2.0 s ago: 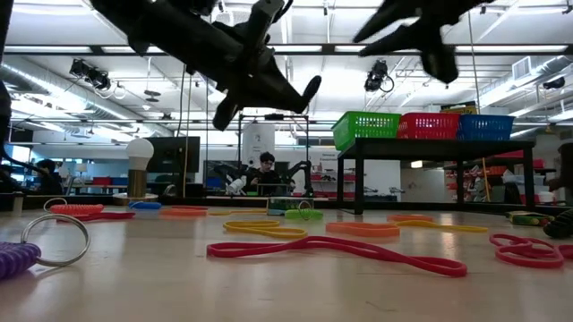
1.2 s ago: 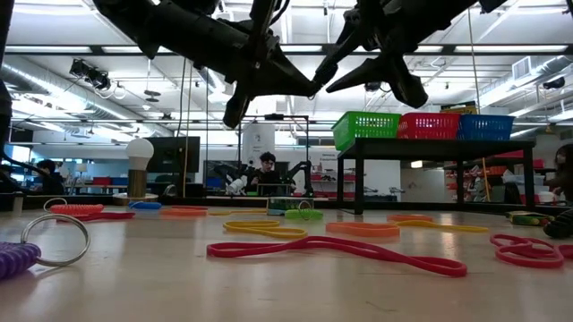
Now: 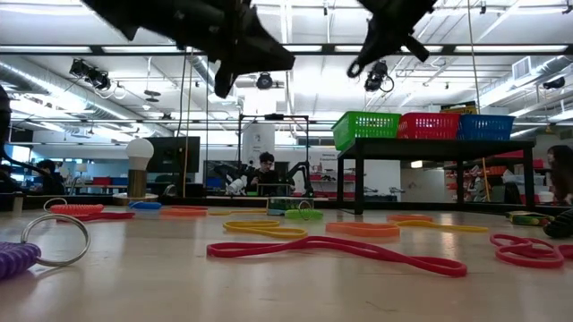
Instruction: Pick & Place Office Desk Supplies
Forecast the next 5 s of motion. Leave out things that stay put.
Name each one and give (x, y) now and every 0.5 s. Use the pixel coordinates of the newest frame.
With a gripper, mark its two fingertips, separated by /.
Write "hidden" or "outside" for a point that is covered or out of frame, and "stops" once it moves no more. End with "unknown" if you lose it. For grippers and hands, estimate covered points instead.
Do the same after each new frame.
small black hair tie: (356, 67) (363, 116) hidden hidden hidden hidden hidden hidden hidden hidden hidden
robot's left gripper: (292, 66)/(294, 61) (273, 78)/(273, 77) (273, 85)/(274, 84) (276, 79)/(277, 77) (277, 82)/(277, 82) (254, 132)/(254, 131) (254, 133)/(254, 132) stops
robot's right gripper: (357, 65)/(359, 67) (356, 117)/(361, 118) (357, 116)/(371, 120) (365, 67)/(369, 70) (352, 48)/(353, 49) (392, 86)/(392, 87) (425, 178)/(423, 181) (406, 216)/(405, 215) (405, 228)/(405, 228) (406, 227)/(406, 227) (418, 219)/(416, 219)

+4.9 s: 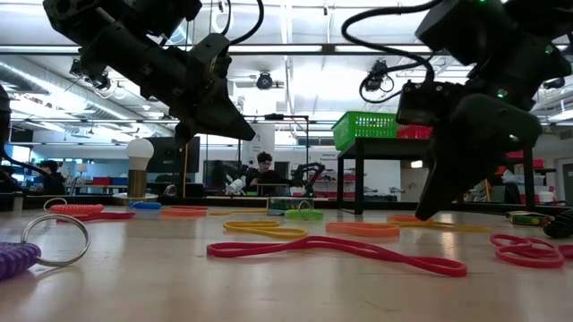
yellow rubber band: (439, 225) (439, 225) (436, 225) (434, 225) (432, 225) (430, 224) (430, 224) (430, 224) (433, 224) (435, 223) (434, 194)
robot's right gripper: (417, 220)/(416, 220) (418, 221)/(417, 219) (420, 232)/(421, 231) (404, 210)/(404, 210) (381, 111)/(381, 111) (361, 2)/(361, 2) (389, 74)/(389, 74) (421, 212)/(416, 211) (400, 220)/(398, 217) (404, 232)/(402, 231) (419, 199)/(419, 199)

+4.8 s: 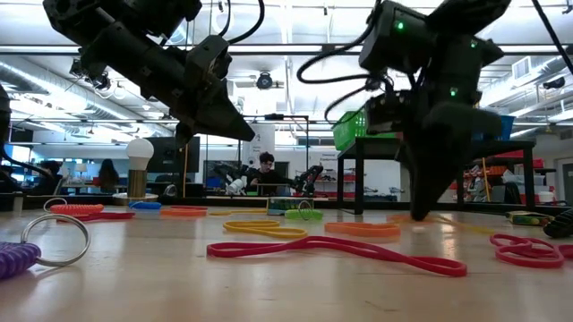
yellow rubber band: (437, 223) (429, 152) (417, 91) (417, 74) (423, 99) hidden hidden hidden hidden hidden hidden
robot's right gripper: (414, 220)/(414, 220) (413, 144)/(413, 144) (409, 85)/(409, 85) (410, 46)/(410, 46) (421, 107)/(422, 107) (433, 96)/(442, 95) (465, 103)/(465, 103) (465, 123)/(465, 123) (461, 122)/(461, 122) (458, 85)/(464, 85) (453, 95)/(466, 92)

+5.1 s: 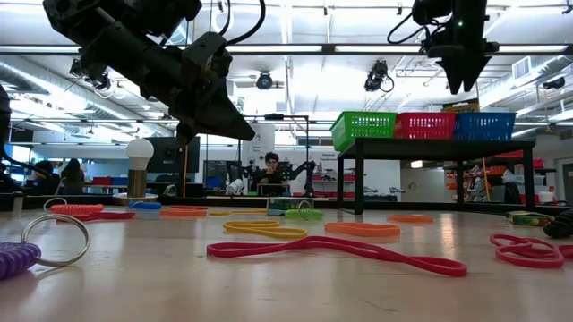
red rubber band: (97, 216) (97, 216) (97, 216) (97, 216) (97, 216) (97, 216) (109, 209) (148, 189) (271, 130) (289, 129) (306, 127)
robot's left gripper: (253, 137)/(253, 136) (254, 139)/(254, 138) (256, 139)/(257, 138) (247, 143)/(247, 143) (167, 160)/(170, 157) (106, 205)/(120, 206) (121, 222)/(128, 223) (174, 168)/(174, 168) (298, 110)/(298, 110) (332, 112)/(332, 112) (324, 112)/(324, 112)
robot's right gripper: (454, 94)/(467, 92) (417, 55)/(417, 55) (384, 35)/(384, 38) (389, 31)/(389, 32) (391, 35)/(391, 37) (393, 40)/(393, 41) (394, 42)/(394, 43) (394, 42)/(394, 43) (390, 62)/(390, 63) (397, 68)/(397, 69) (386, 118)/(385, 121)

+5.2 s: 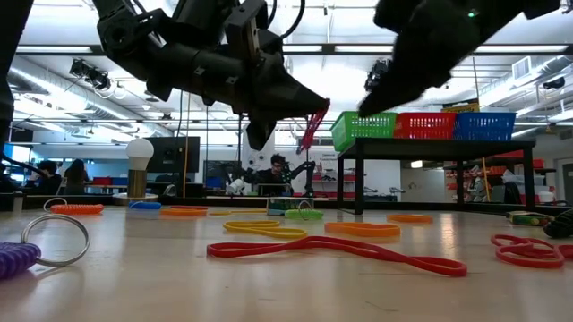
red rubber band: (313, 126) (317, 122) (315, 131) (336, 110) (363, 83) (391, 63) (418, 104) (411, 110) hidden hidden hidden
robot's left gripper: (325, 106)/(325, 106) (326, 101)/(326, 100) (320, 108)/(321, 103) (280, 107)/(280, 97) (263, 121)/(263, 120) stops
robot's right gripper: (360, 113)/(359, 117) (315, 123)/(315, 119) (313, 119)/(313, 119) (323, 124)/(323, 124) (362, 56)/(362, 56) (386, 37)/(386, 37) (414, 94)/(414, 94) (410, 103)/(416, 102) (410, 102)/(428, 104) (409, 88)/(431, 91) (409, 63)/(410, 65)

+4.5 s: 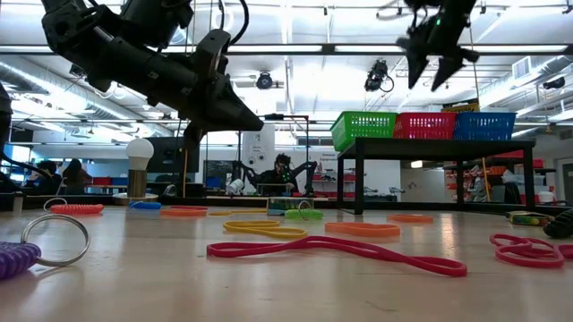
black spiral wrist coil: (562, 224) (562, 224) (562, 224) (562, 224) (562, 224) (559, 224) (557, 224) (533, 164) (508, 107) (451, 56) (385, 34)
robot's left gripper: (262, 127)/(263, 125) (263, 125)/(263, 125) (258, 137)/(258, 137) stops
robot's right gripper: (409, 88)/(431, 91) (409, 63)/(410, 65) (441, 54)/(441, 55) (546, 80)/(530, 88) outside/(548, 181) outside/(547, 223) outside/(562, 226) (554, 177)/(545, 176) (515, 105)/(509, 107) (490, 41)/(488, 46) (378, 26)/(380, 29)

